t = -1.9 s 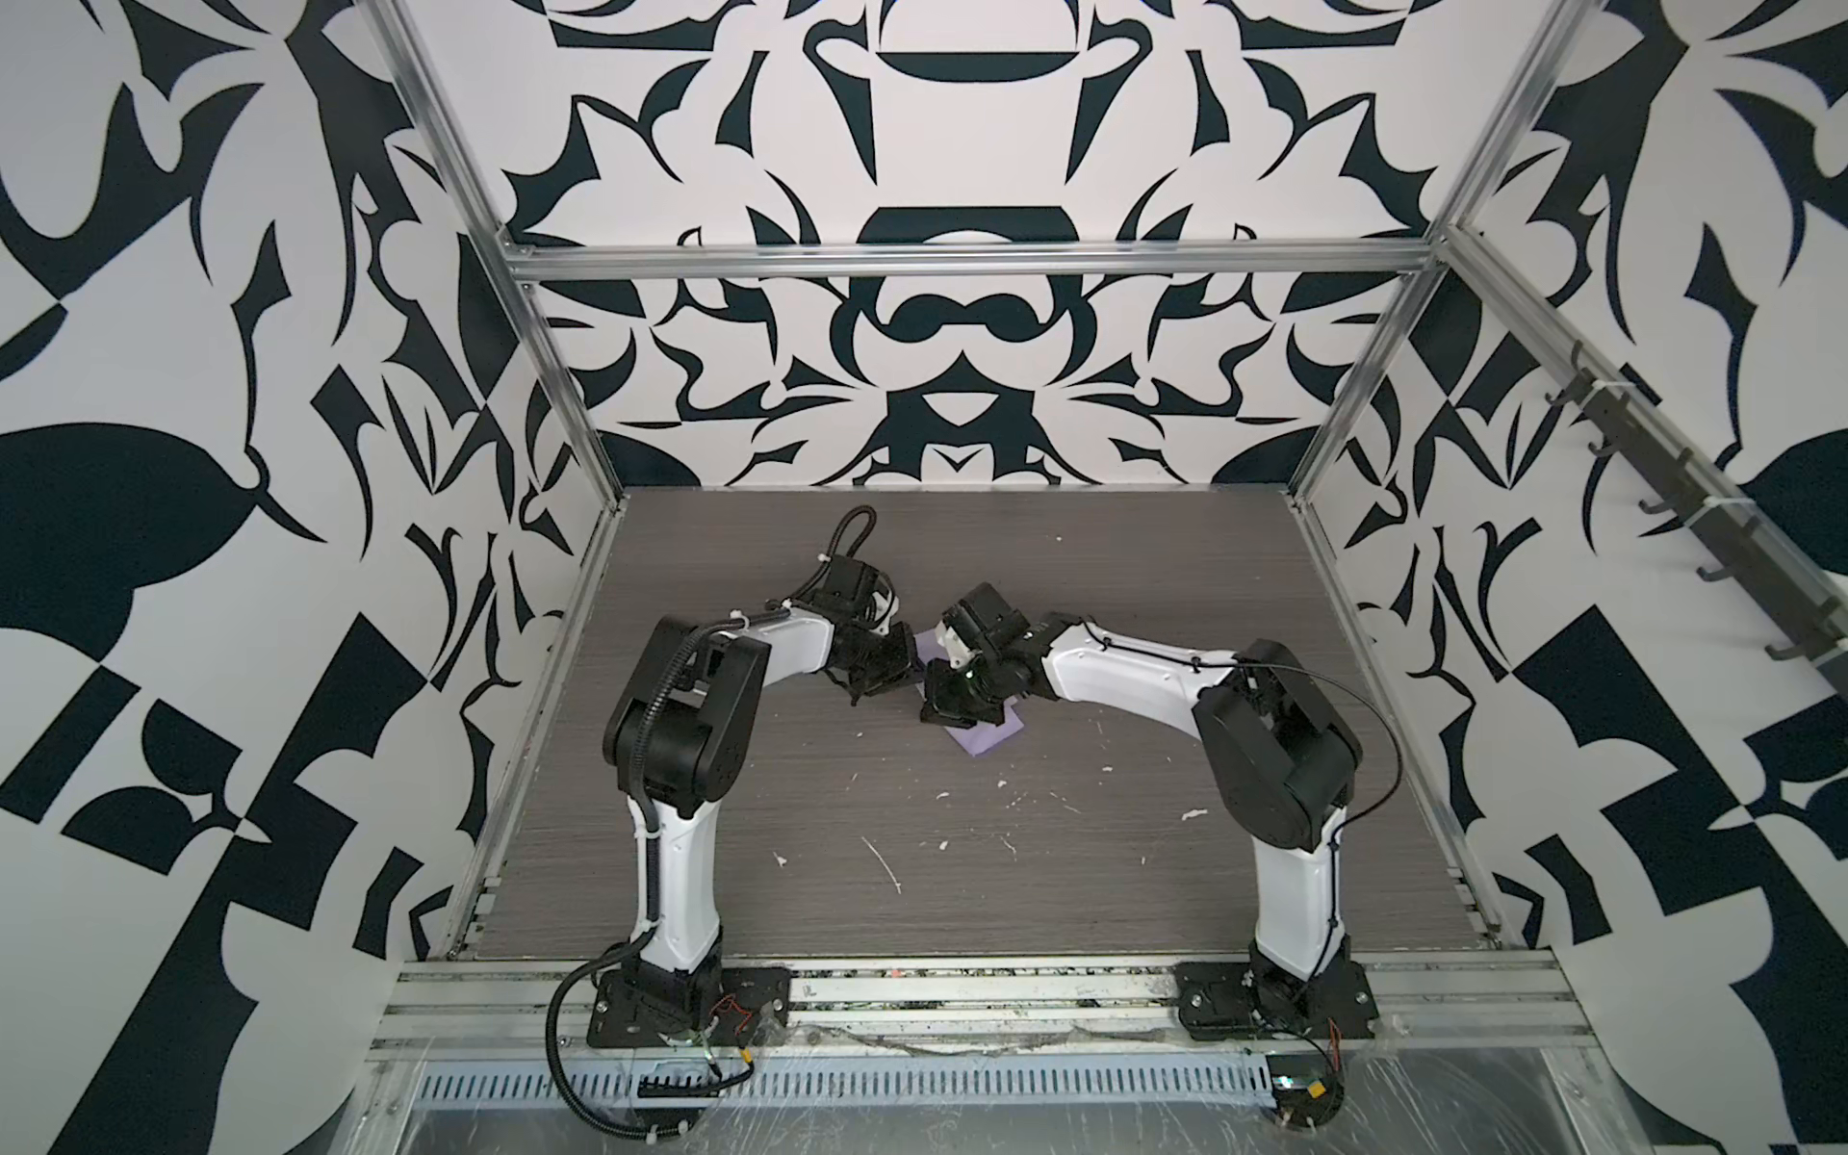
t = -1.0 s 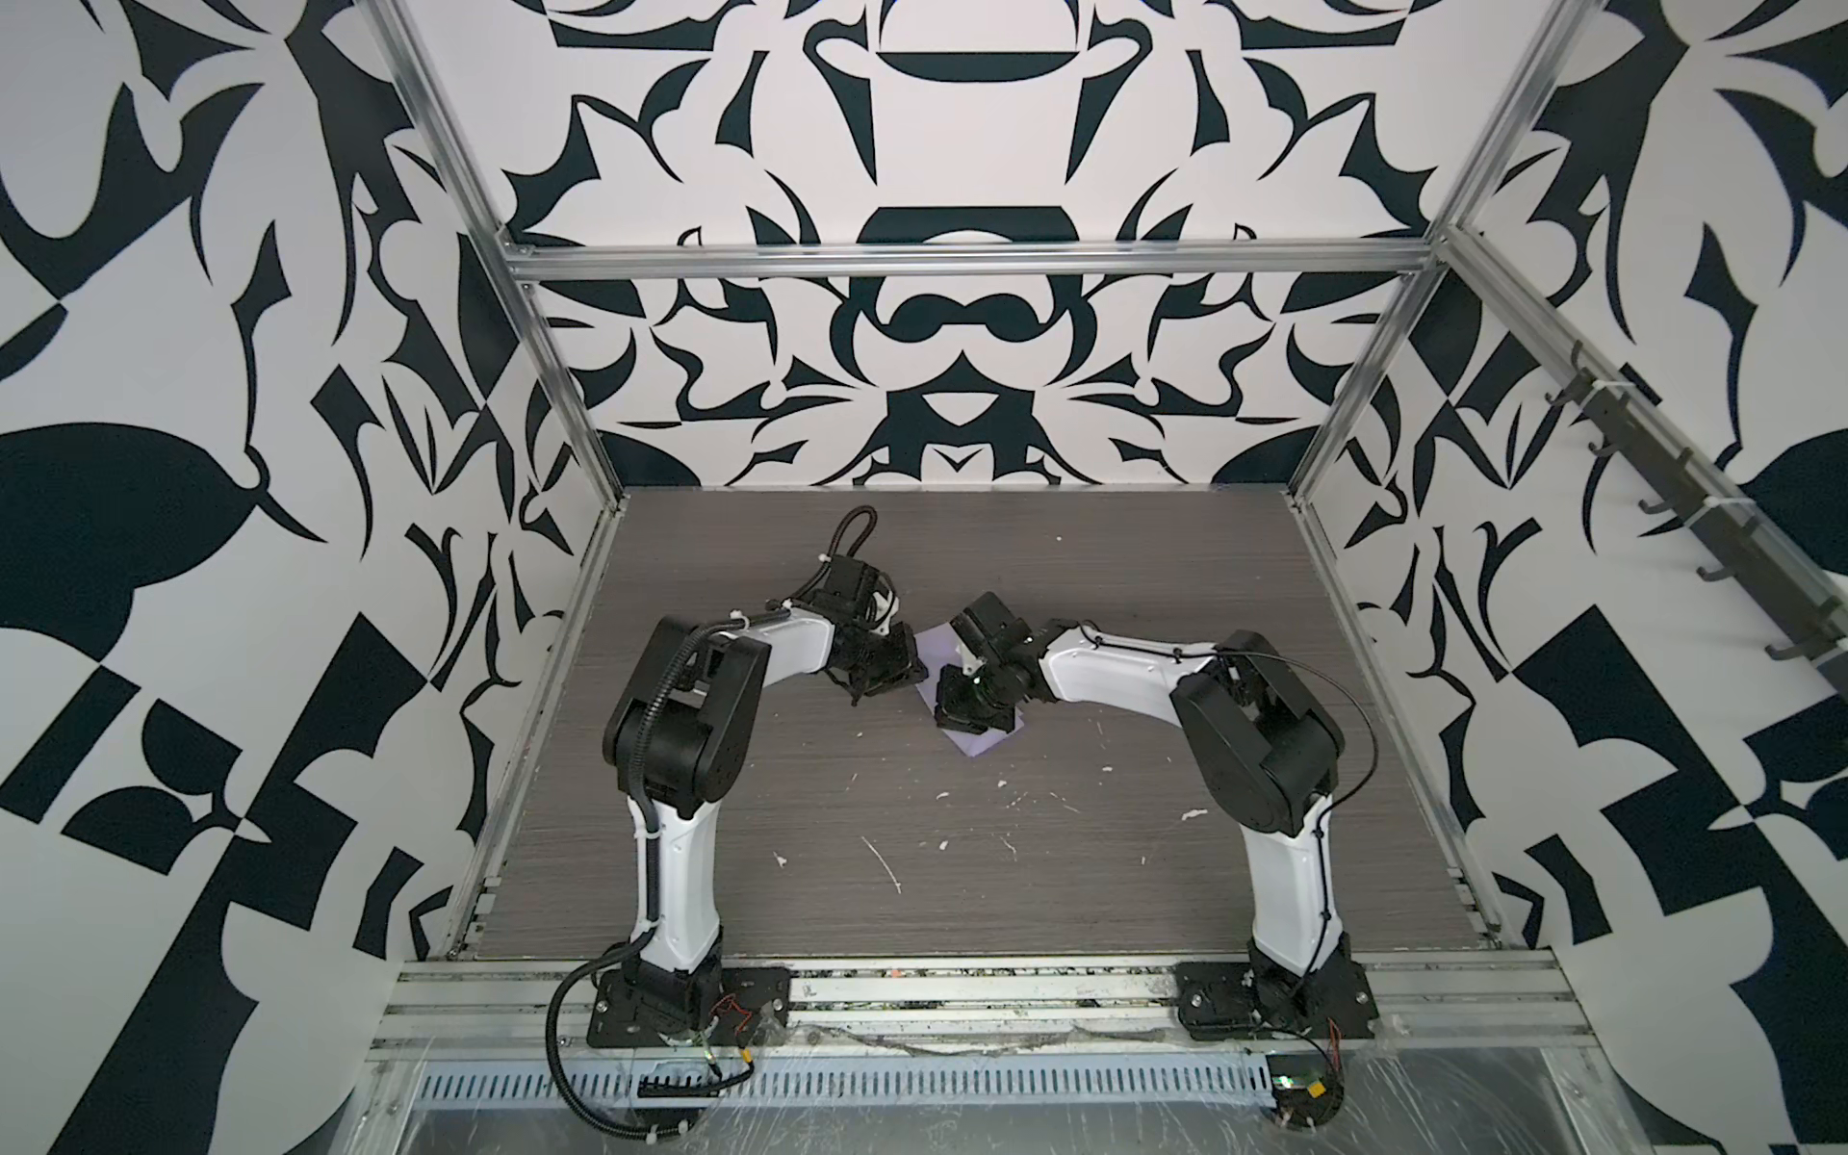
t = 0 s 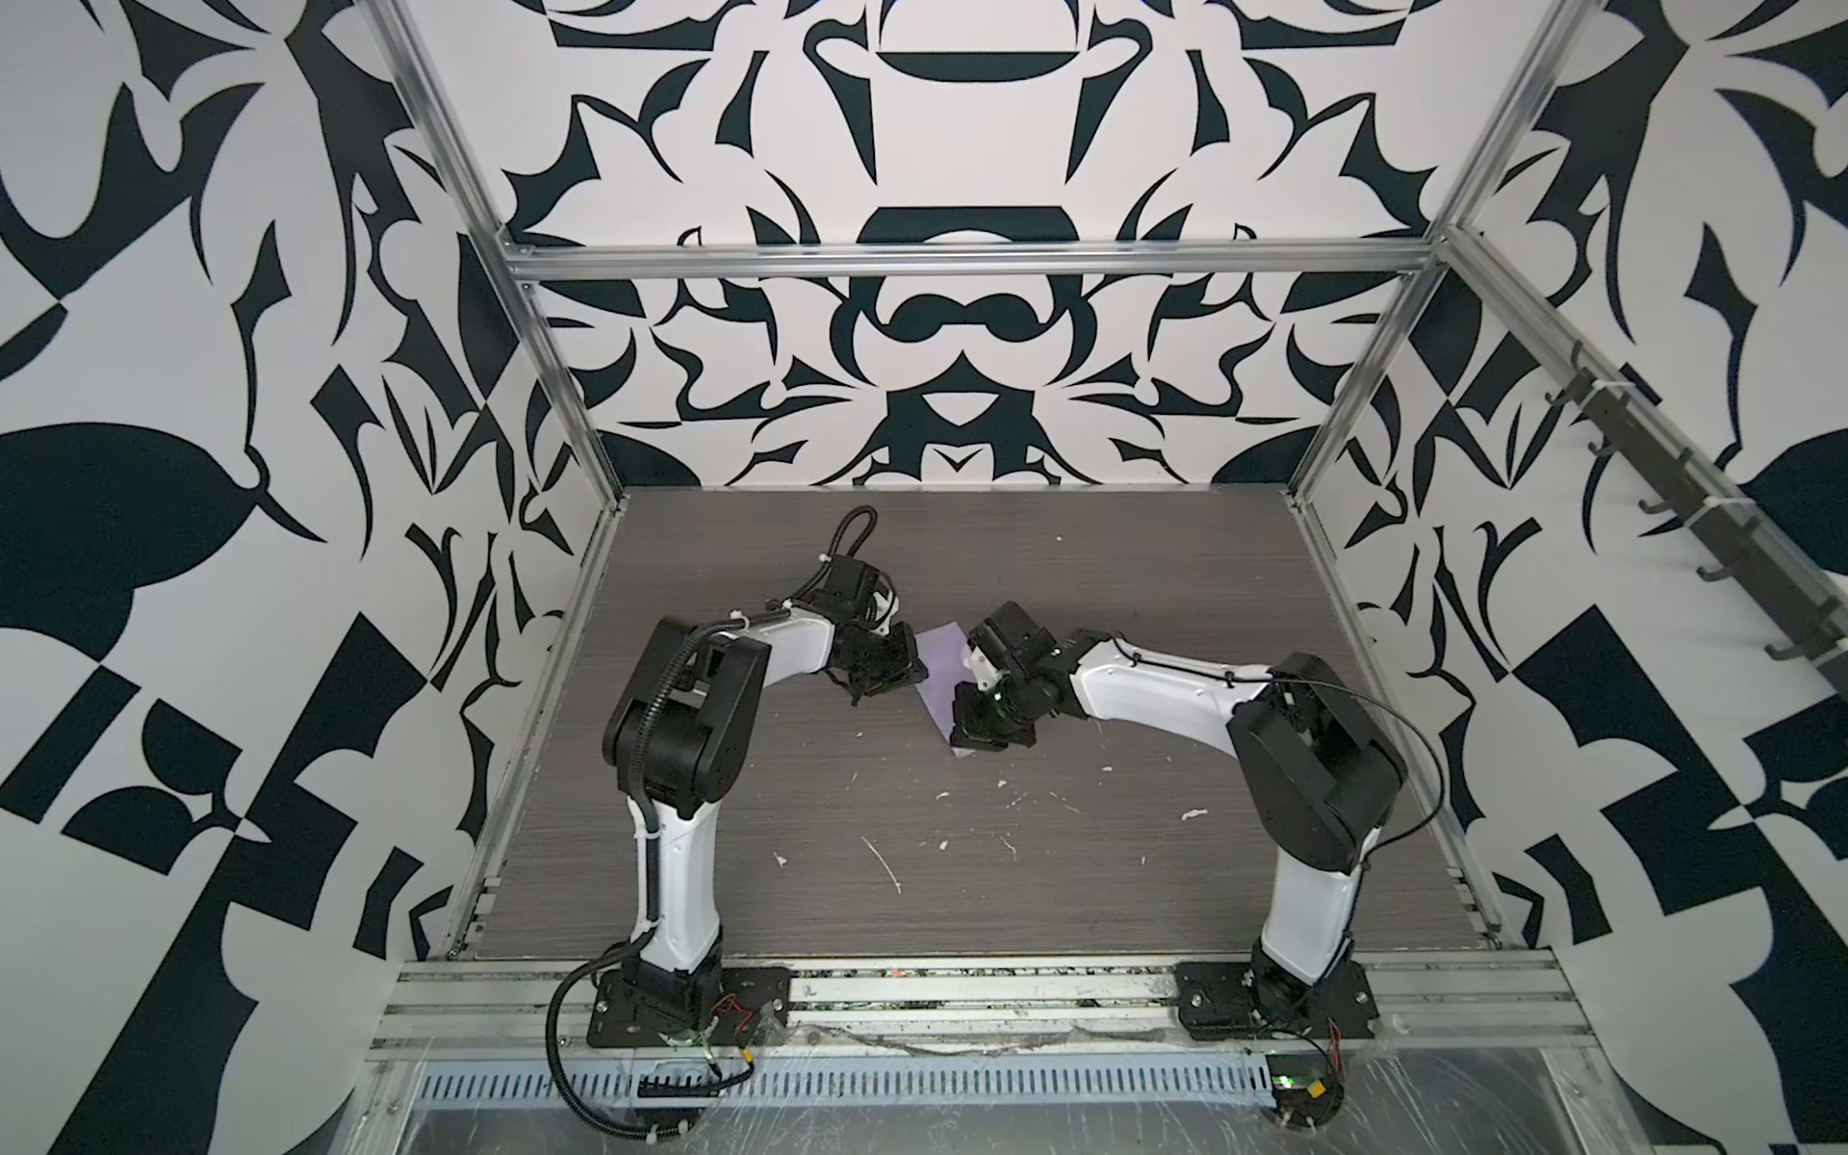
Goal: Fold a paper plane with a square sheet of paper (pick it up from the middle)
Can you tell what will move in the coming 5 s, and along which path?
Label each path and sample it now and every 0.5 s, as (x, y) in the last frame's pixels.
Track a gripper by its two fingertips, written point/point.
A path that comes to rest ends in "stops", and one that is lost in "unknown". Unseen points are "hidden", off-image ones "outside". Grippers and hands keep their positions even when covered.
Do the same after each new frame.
robot's left gripper: (920, 677)/(924, 675) (920, 676)/(924, 674) (918, 676)/(923, 674) (917, 677)/(922, 674) (916, 680)/(925, 676) (892, 674)/(902, 671) (865, 649)/(873, 645) (915, 672)/(929, 663) stops
robot's right gripper: (953, 741)/(953, 741) (936, 721)/(936, 721) (945, 740)/(945, 740) (964, 747)/(964, 747) (935, 724)/(935, 724) (939, 729)/(939, 729) (938, 729)/(938, 729) (991, 665)/(1006, 670) (1006, 717)/(1027, 727) (999, 722)/(1010, 728) (1000, 727)/(1010, 732)

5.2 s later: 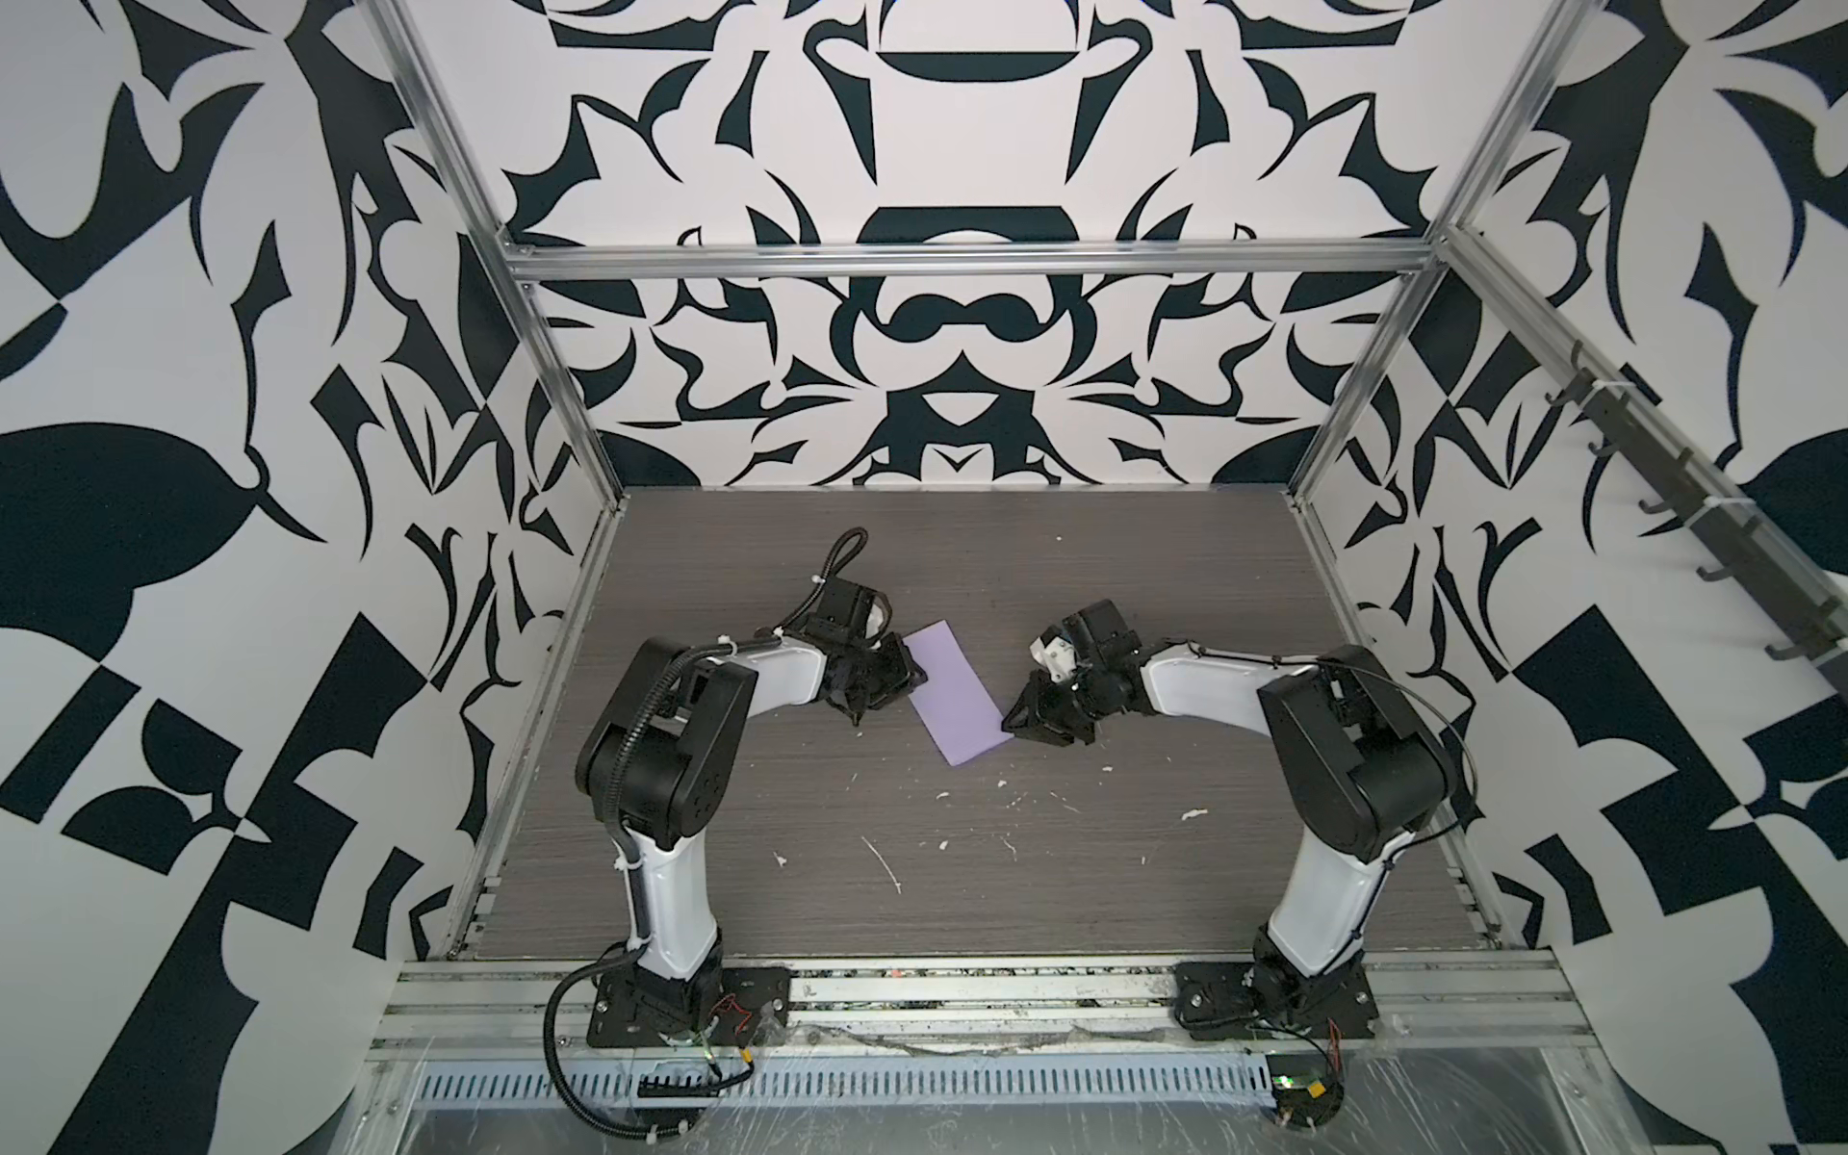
robot's right gripper: (1002, 727)/(1012, 732) (997, 723)/(1005, 728) (1001, 726)/(1007, 730) (995, 720)/(995, 720) (946, 701)/(946, 701) (932, 701)/(932, 701) stops

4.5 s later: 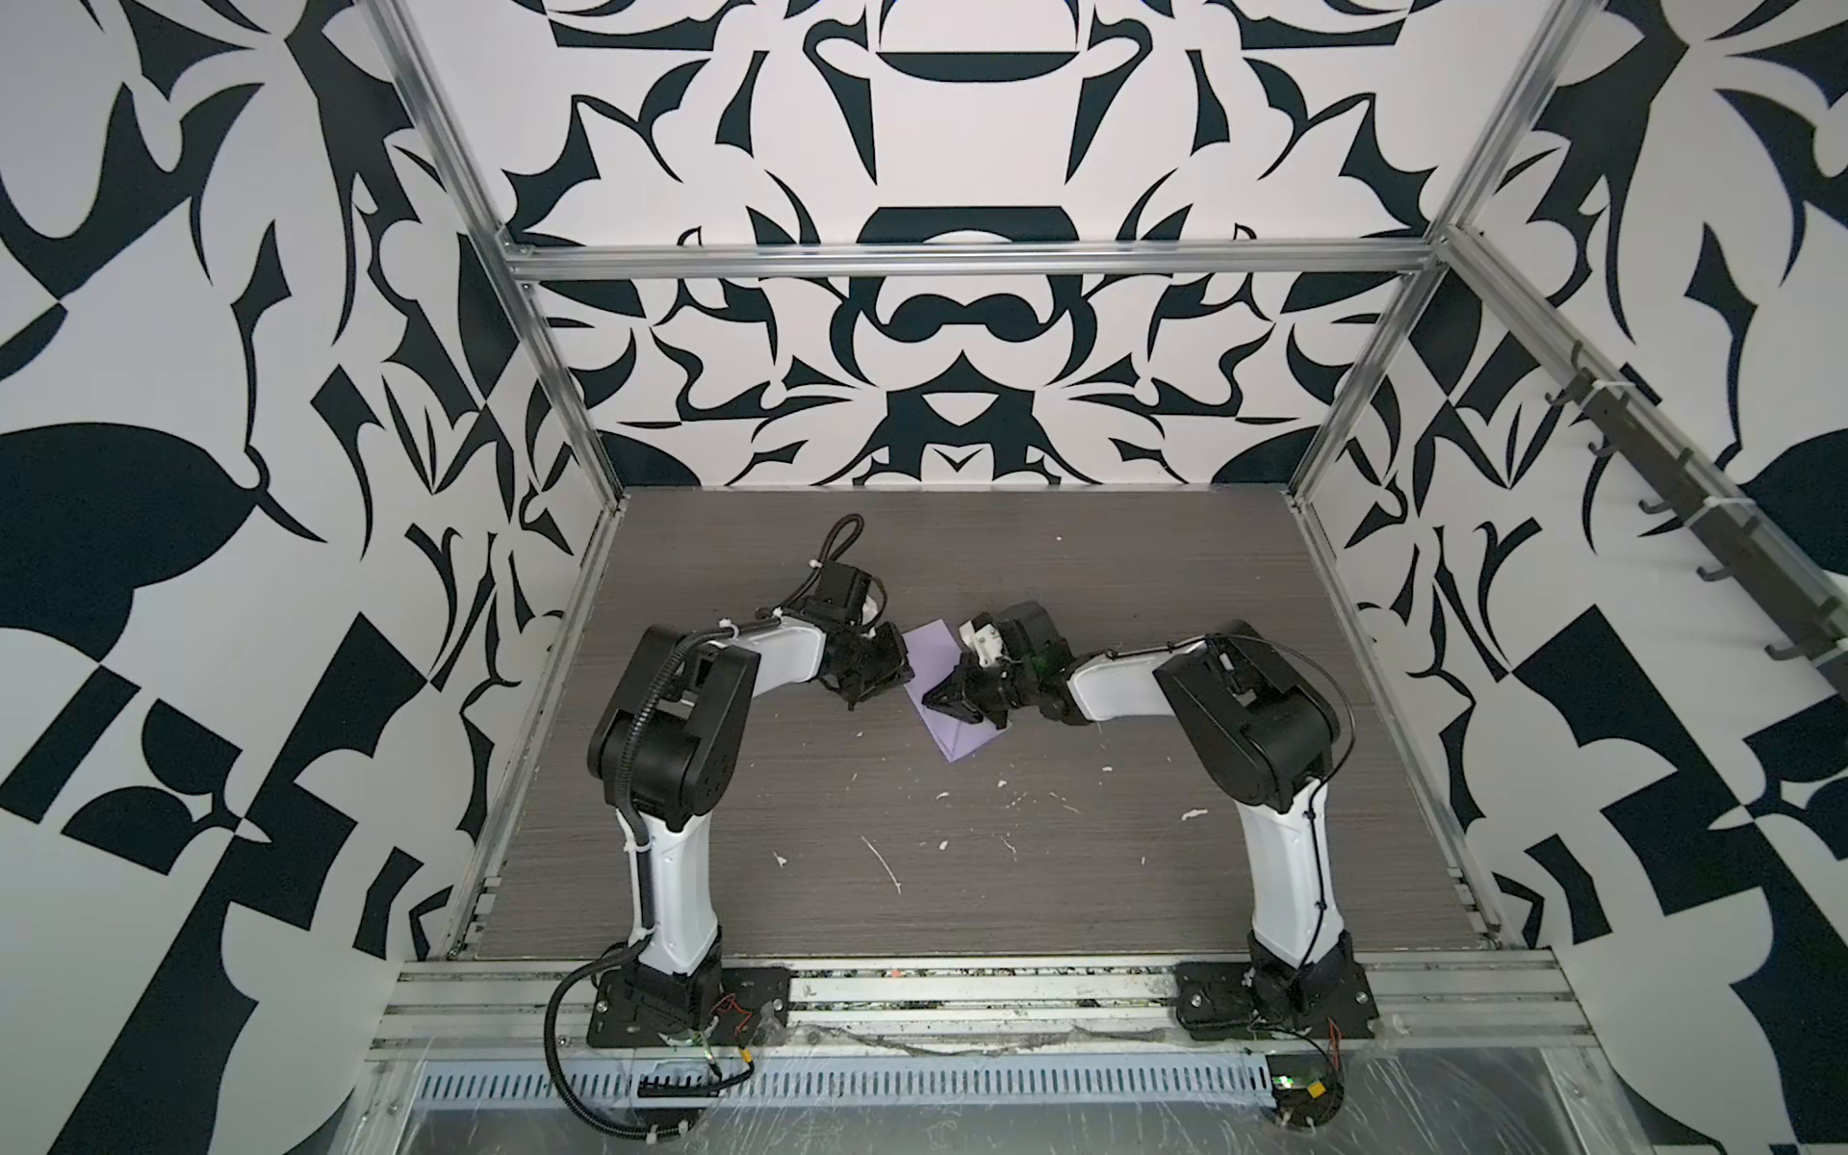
robot's left gripper: (911, 677)/(914, 674) (911, 677)/(913, 675) (911, 677)/(912, 675) (906, 685)/(916, 677) (908, 718)/(921, 706) (926, 712)/(936, 702) (933, 718)/(942, 709) (933, 701)/(942, 693) (919, 687)/(929, 680) stops
robot's right gripper: (923, 703)/(923, 703) (921, 700)/(921, 700) (920, 700)/(920, 700) (920, 699)/(920, 699) (921, 697)/(921, 697) (927, 692)/(927, 692) (934, 689)/(934, 689) (992, 664)/(1003, 672) (1003, 714)/(1023, 727) (989, 719)/(1006, 731) (987, 711)/(997, 719)

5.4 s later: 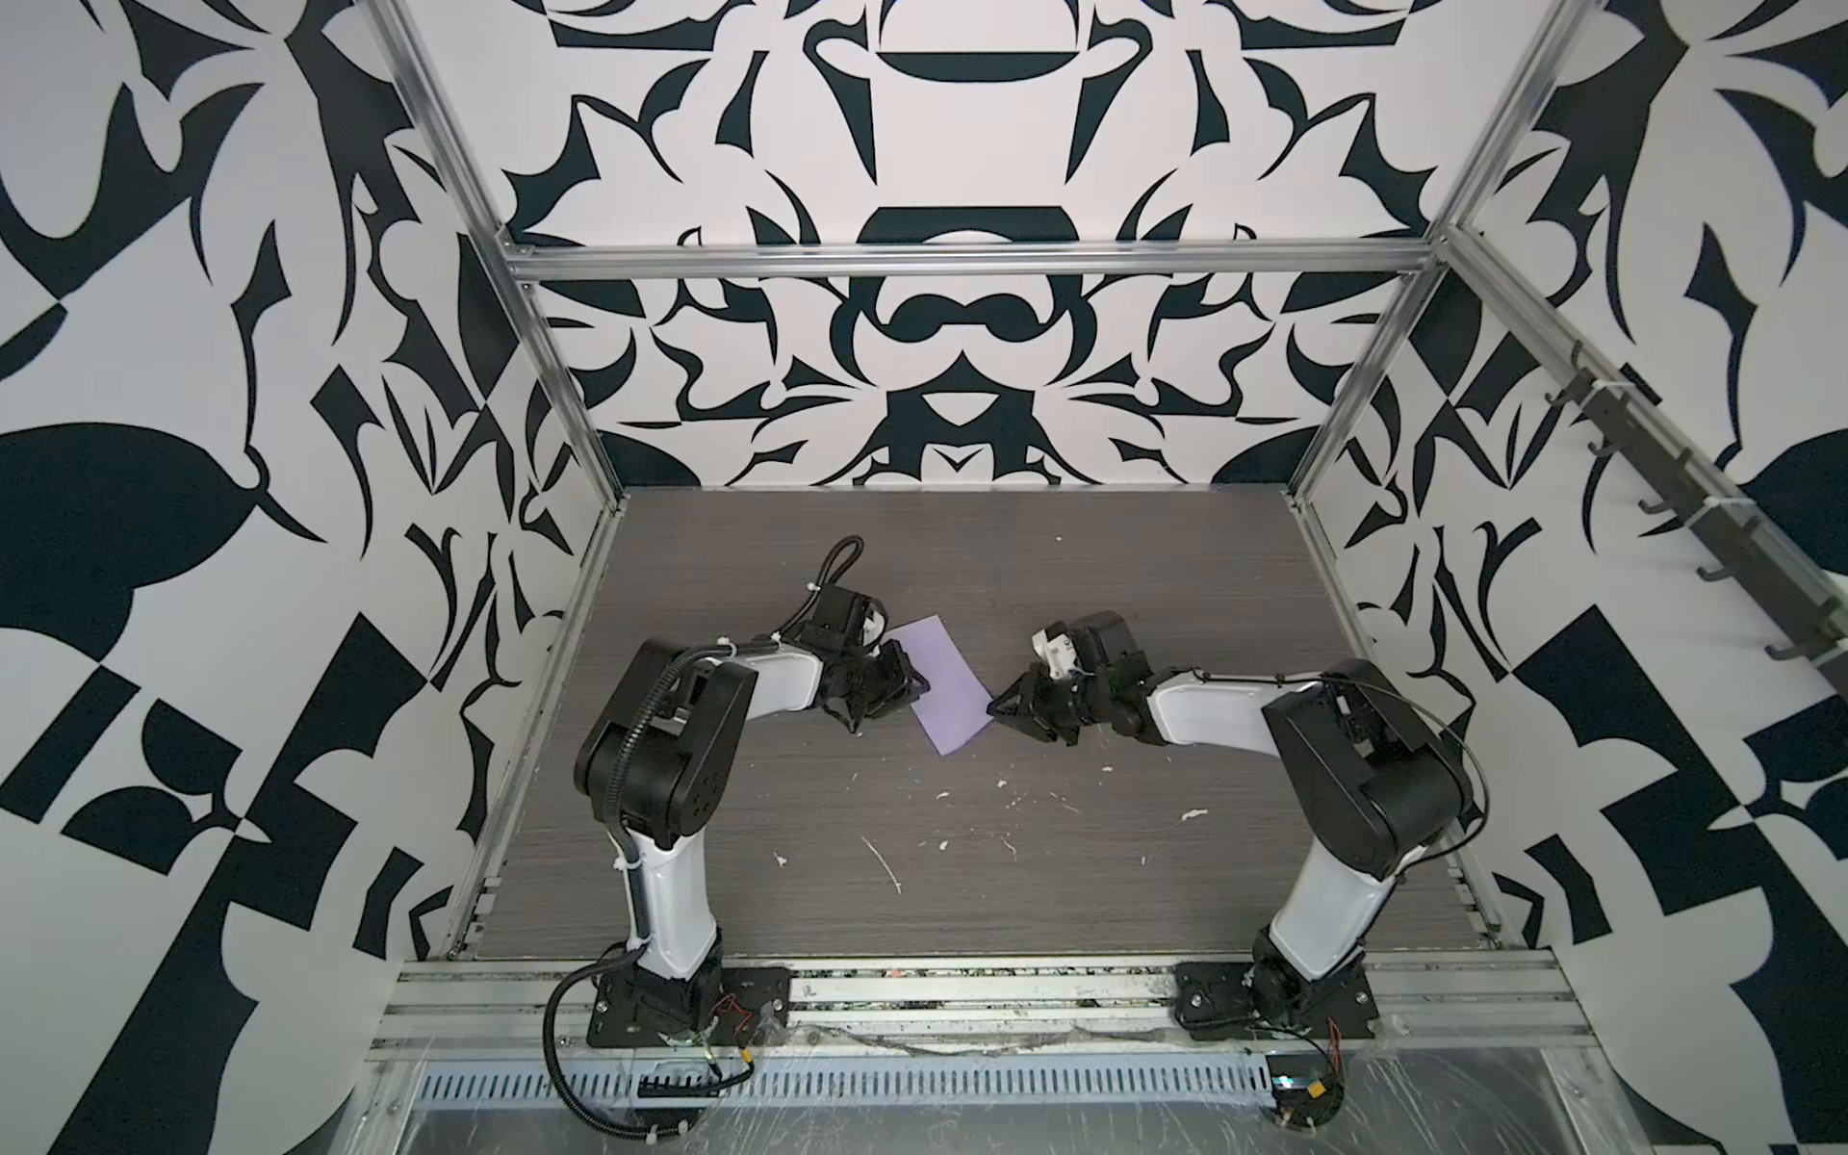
robot's right gripper: (988, 710)/(996, 716) (987, 702)/(994, 707) (988, 713)/(994, 718) (989, 713)/(989, 713) (998, 722)/(998, 722) (981, 720)/(981, 720) (937, 712)/(937, 712) stops

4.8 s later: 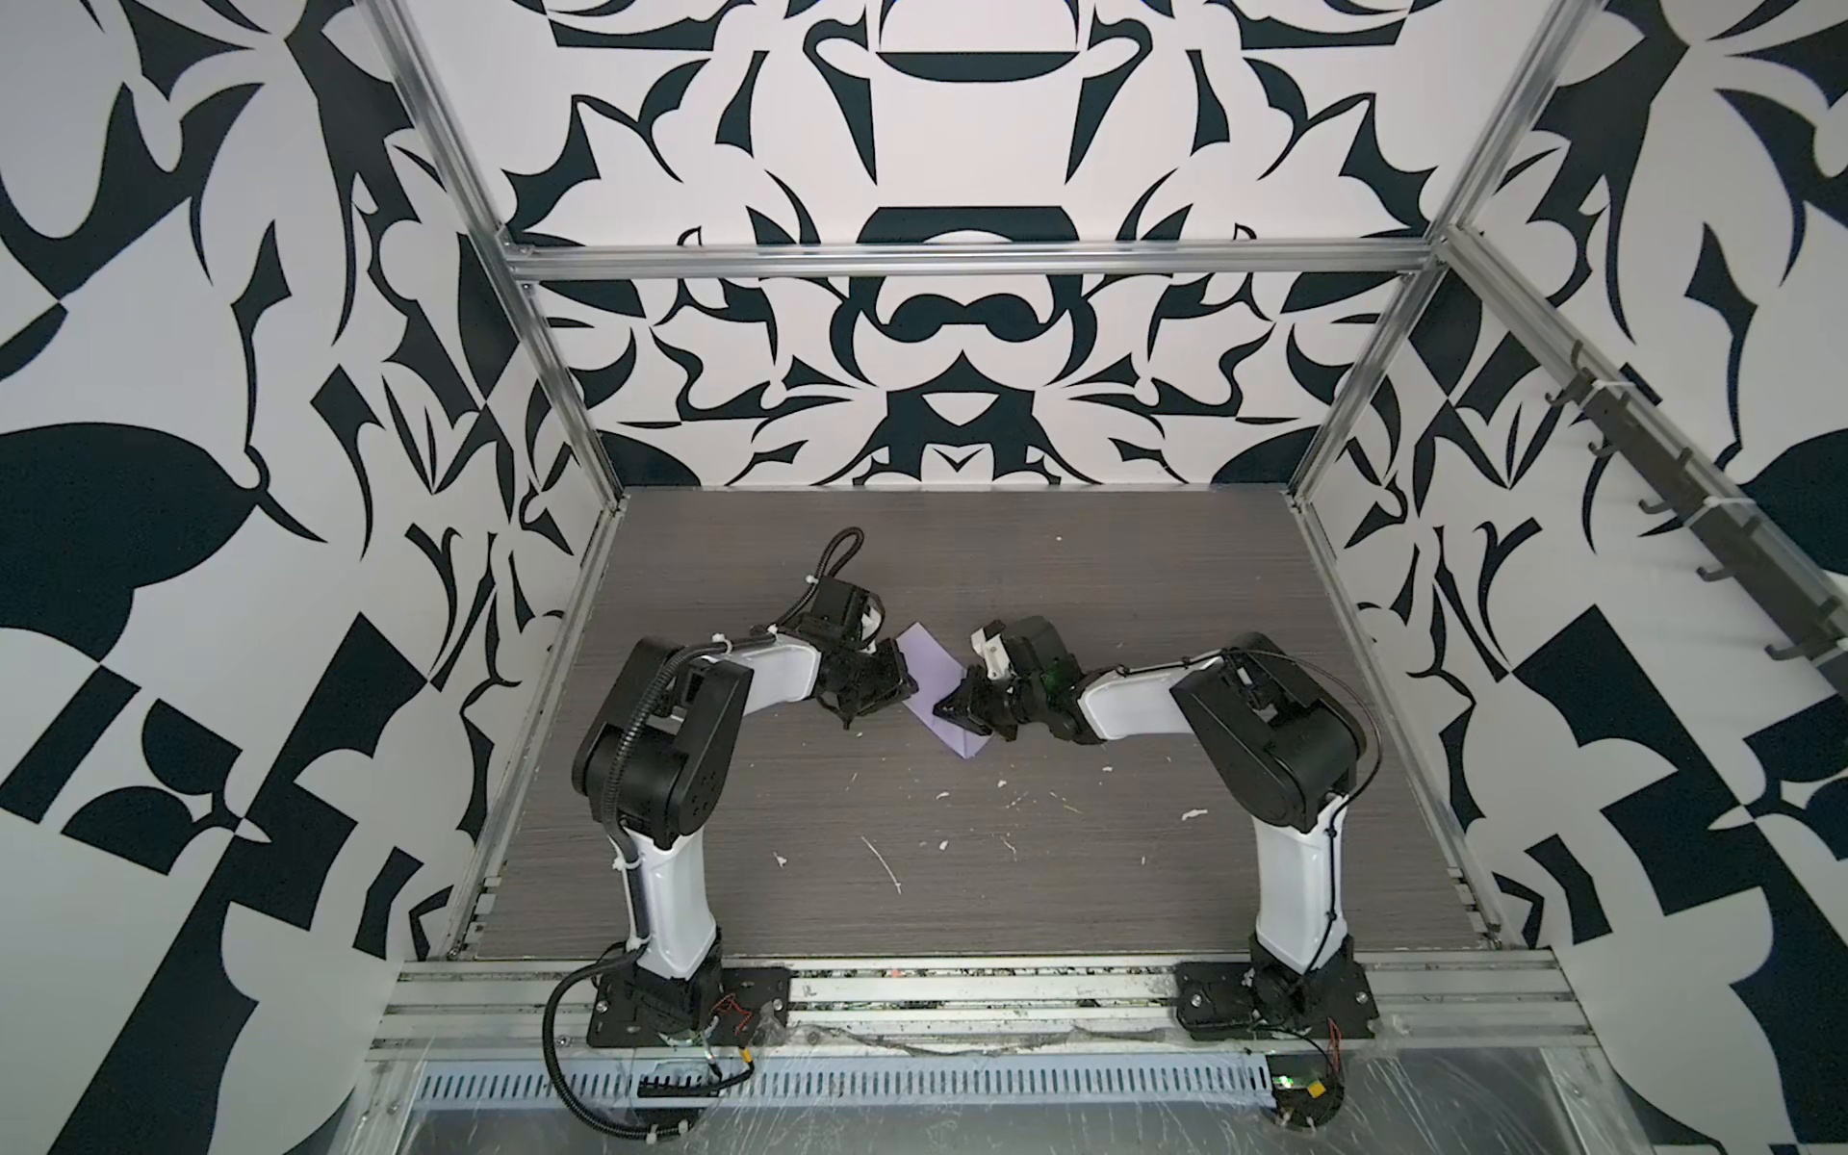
robot's right gripper: (935, 712)/(935, 712) (937, 712)/(937, 712) (939, 711)/(939, 711) (937, 710)/(940, 712) (927, 702)/(940, 709) (940, 712)/(940, 712) (940, 712)/(940, 712) (947, 726)/(947, 726) (961, 750)/(961, 750) (961, 726)/(961, 726) (958, 718)/(958, 718)

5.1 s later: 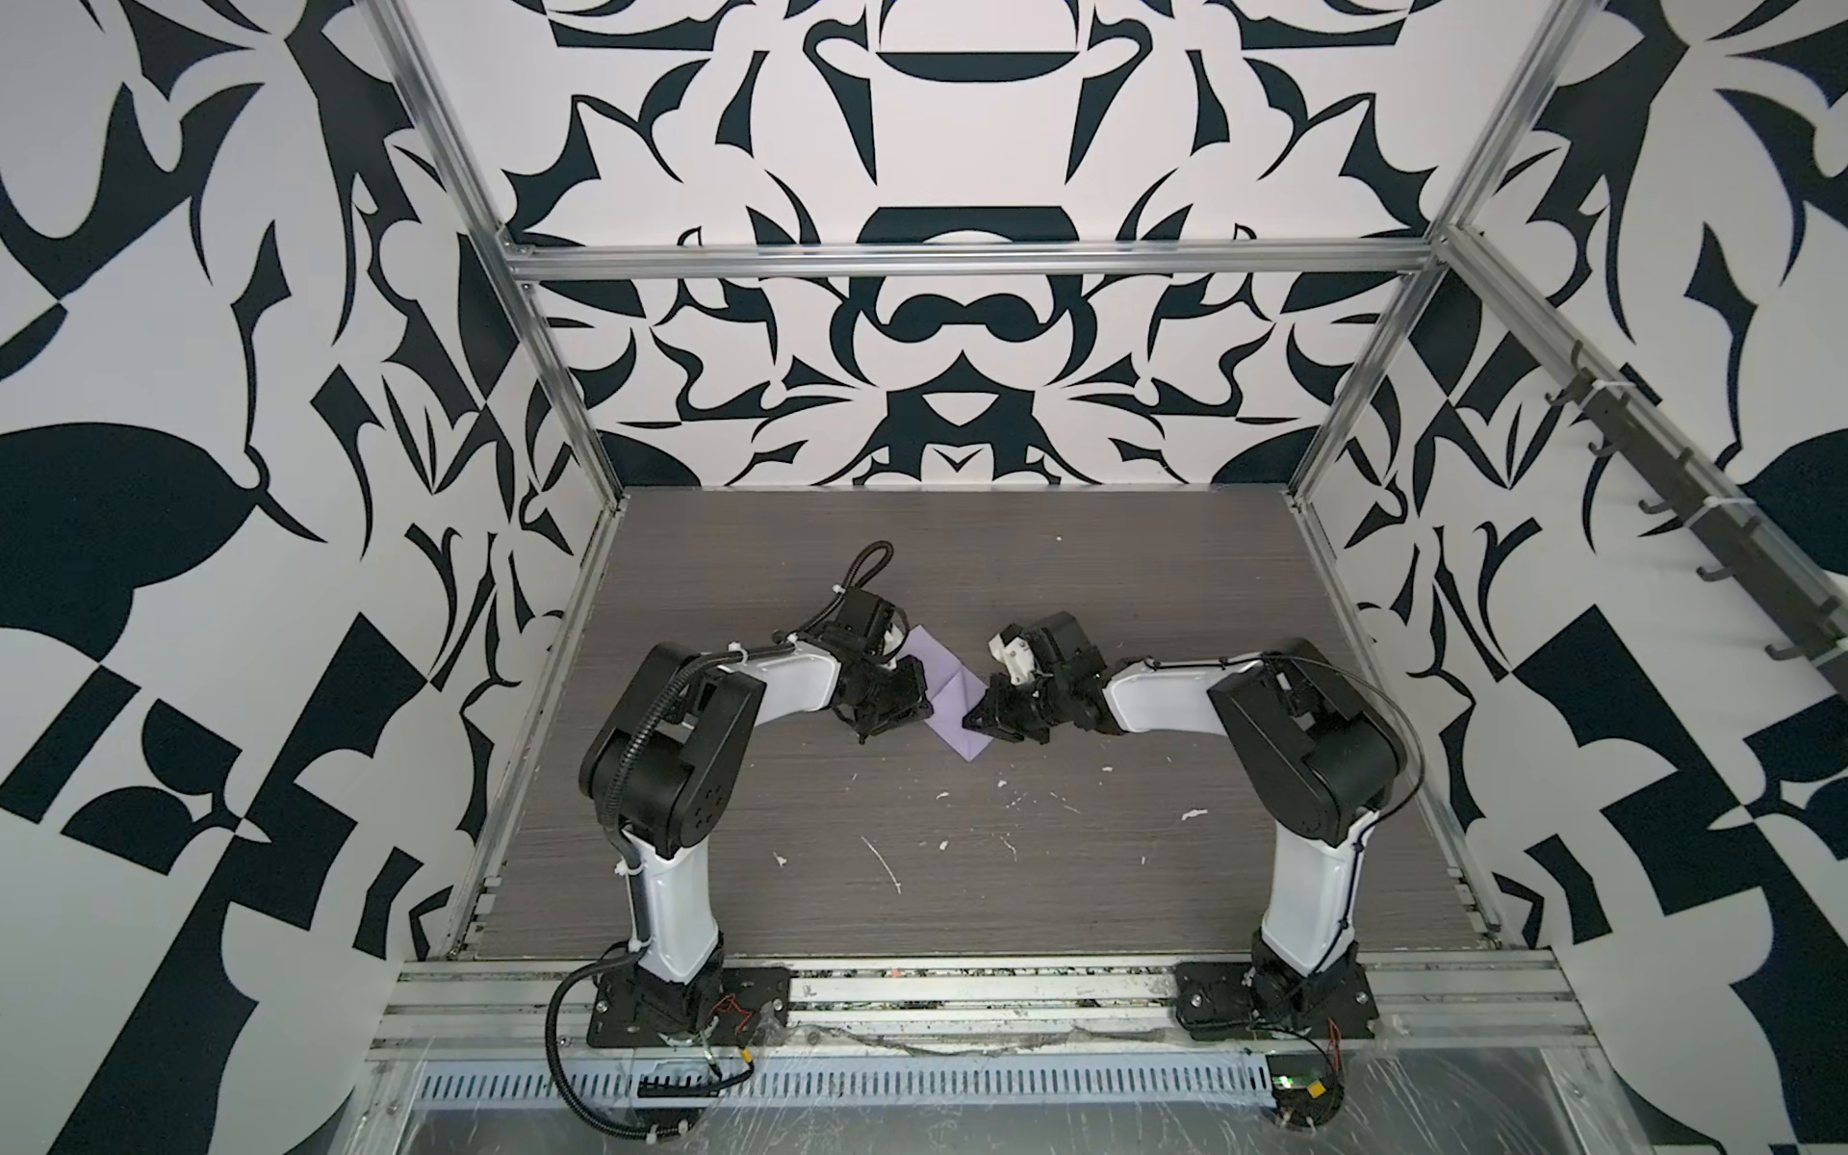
purple paper sheet: (944, 690) (944, 690) (944, 690) (944, 690) (944, 690) (944, 690) (946, 689) (949, 688) (971, 699) stops
robot's left gripper: (929, 711)/(929, 711) (929, 712)/(929, 711) (929, 712)/(929, 712) (929, 711)/(929, 711) (929, 711)/(929, 711) (929, 711)/(929, 711) (929, 710)/(929, 710) (929, 708)/(929, 708) (930, 686)/(940, 682) (975, 734)/(977, 732) (966, 759)/(966, 759)
robot's right gripper: (966, 723)/(966, 723) (956, 696)/(956, 696) (968, 700)/(968, 700) (953, 685)/(953, 685) (983, 680)/(983, 680) (957, 683)/(957, 683) (984, 668)/(984, 668) (962, 687)/(962, 687) (983, 700)/(983, 700) (997, 712)/(997, 712) (997, 711)/(997, 711)

